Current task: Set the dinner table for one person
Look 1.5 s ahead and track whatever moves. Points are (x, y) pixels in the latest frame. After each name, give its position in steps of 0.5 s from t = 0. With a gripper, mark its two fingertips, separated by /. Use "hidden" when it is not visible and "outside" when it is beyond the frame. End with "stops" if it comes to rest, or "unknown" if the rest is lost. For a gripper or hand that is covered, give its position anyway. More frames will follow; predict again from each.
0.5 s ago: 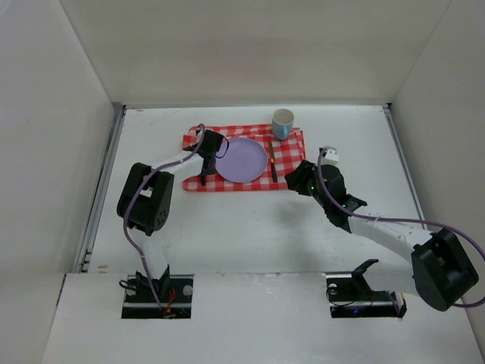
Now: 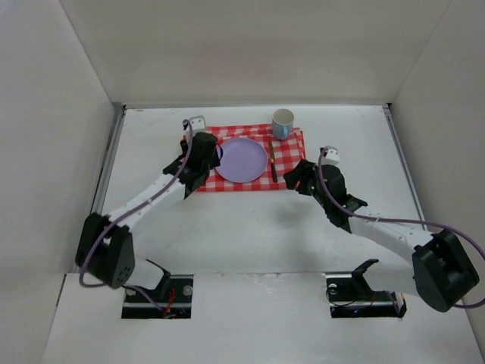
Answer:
robot's left gripper: (199, 157)/(211, 155) (161, 196)/(171, 188) (156, 215)/(166, 205) (156, 215)/(164, 205)
robot's right gripper: (285, 174)/(298, 177) (314, 172)/(314, 172) (320, 170)/(327, 177) (319, 170)/(326, 176)

